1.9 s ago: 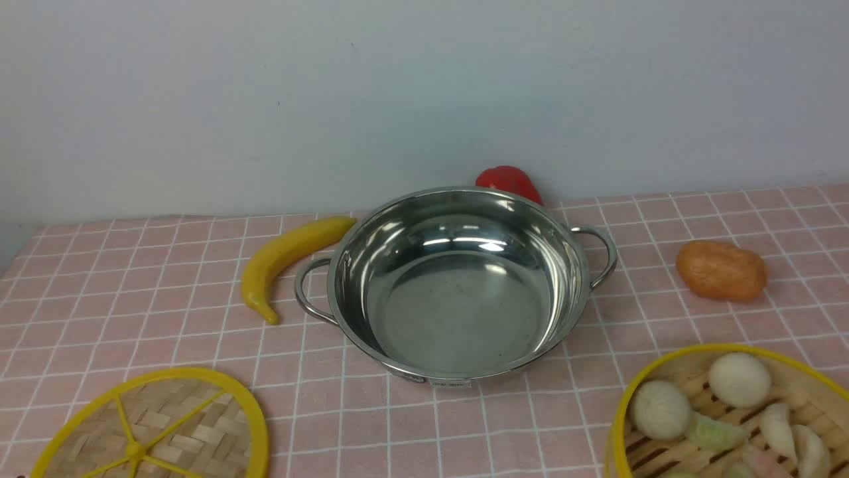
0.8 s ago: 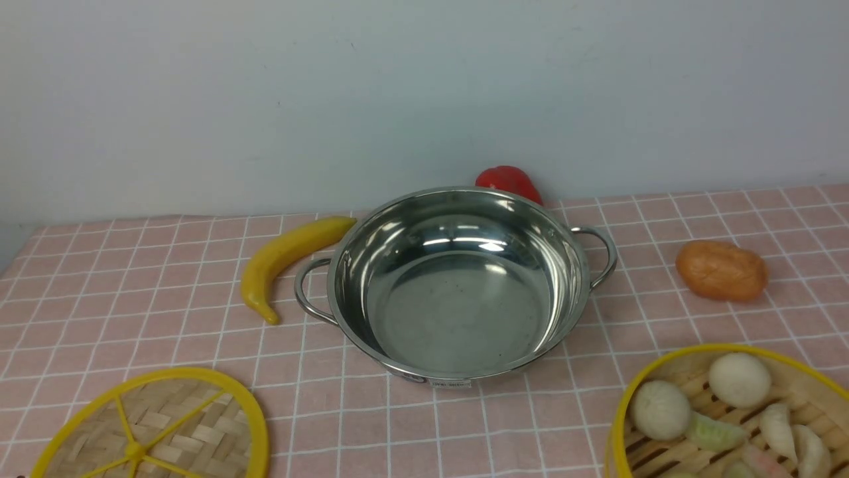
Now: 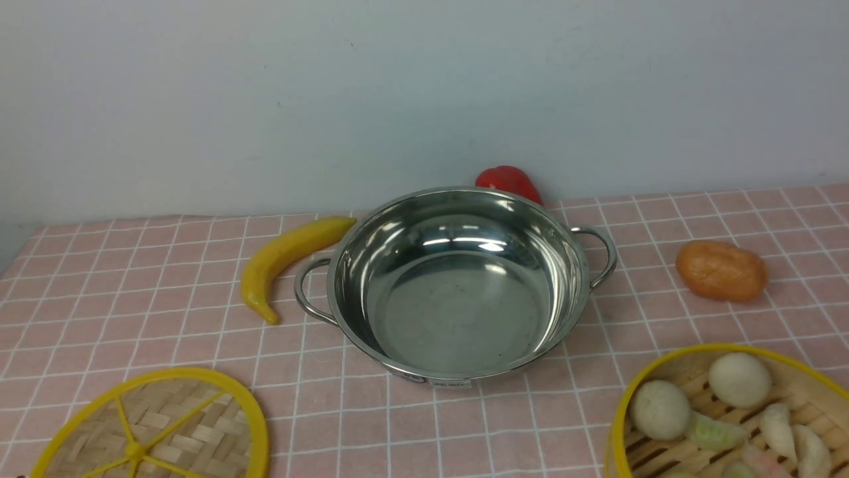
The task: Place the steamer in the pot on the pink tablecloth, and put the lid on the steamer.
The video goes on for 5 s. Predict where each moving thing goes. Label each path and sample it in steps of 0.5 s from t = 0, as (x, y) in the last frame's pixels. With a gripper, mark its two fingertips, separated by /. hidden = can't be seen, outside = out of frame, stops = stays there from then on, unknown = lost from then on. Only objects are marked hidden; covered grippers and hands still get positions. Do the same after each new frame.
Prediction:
yellow-rimmed bamboo steamer with dumplings: (743, 439) (743, 439) (743, 439) (743, 439) (743, 439) (743, 439) (743, 439) (744, 437) (756, 437) (752, 417) (759, 351)
robot's right gripper: outside outside outside outside outside outside outside outside outside outside (754, 442)/(760, 429)

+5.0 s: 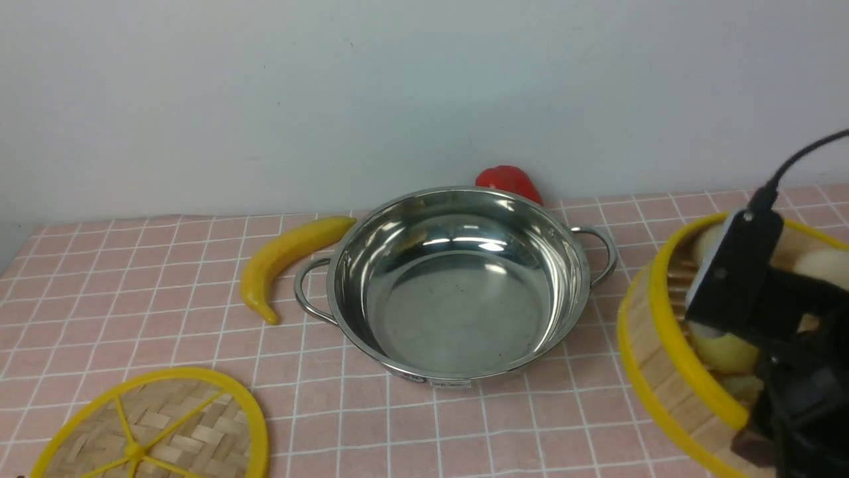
yellow-rimmed bamboo steamer with dumplings: (759, 351) (619, 247) (506, 193) (466, 229) (464, 267) (463, 283) (460, 288) stops
robot's right gripper: (754, 442)/(760, 429) (632, 282)/(637, 270) (480, 280)/(482, 268) (465, 306)/(465, 295) (462, 346)/(462, 336) (460, 357)/(460, 341) (453, 349)/(456, 311) (385, 216)/(385, 216) (302, 208)/(303, 207) (658, 306)/(663, 300) outside

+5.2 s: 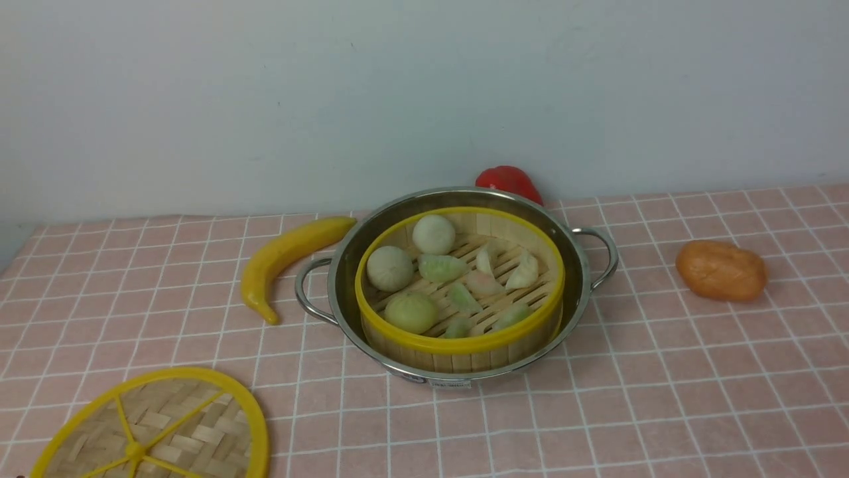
robot's left gripper: outside outside outside (7, 477)/outside outside outside outside outside (82, 437)/(117, 435) (118, 453)/(149, 452) (113, 464)/(130, 464)

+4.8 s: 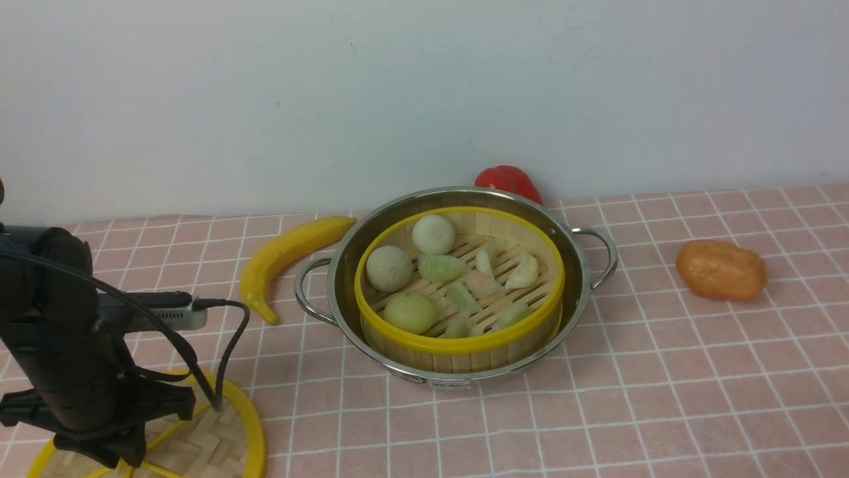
yellow-rimmed woven bamboo lid: (142, 459) (129, 432) (135, 376) (208, 303) (342, 268) (446, 241) (445, 258) (447, 262) (453, 249) (459, 231) (446, 256)
robot's left gripper: (119, 455)/(134, 454) (110, 455)/(127, 455) (81, 367)/(98, 369) (164, 234)/(179, 236) (354, 164)/(366, 171) (431, 205)/(440, 214) (433, 221)/(442, 230) (434, 224)/(442, 234) (440, 204)/(447, 214) (449, 204)/(458, 213) (434, 212)/(444, 222)

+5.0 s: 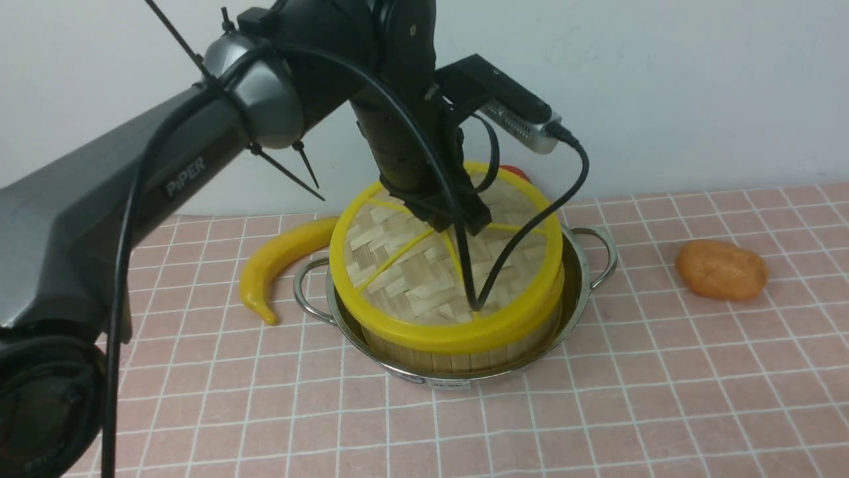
yellow-rimmed woven bamboo lid: (446, 256) (448, 268) (456, 262) (459, 268) stops
robot's left gripper: (434, 212)/(444, 222) (436, 228)/(444, 238) (448, 215)/(456, 225) (458, 220)/(466, 230) (445, 227)/(454, 235) (442, 227)/(452, 234) (411, 160)/(452, 185) outside (421, 41)/(423, 41) (100, 301)/(111, 304) outside

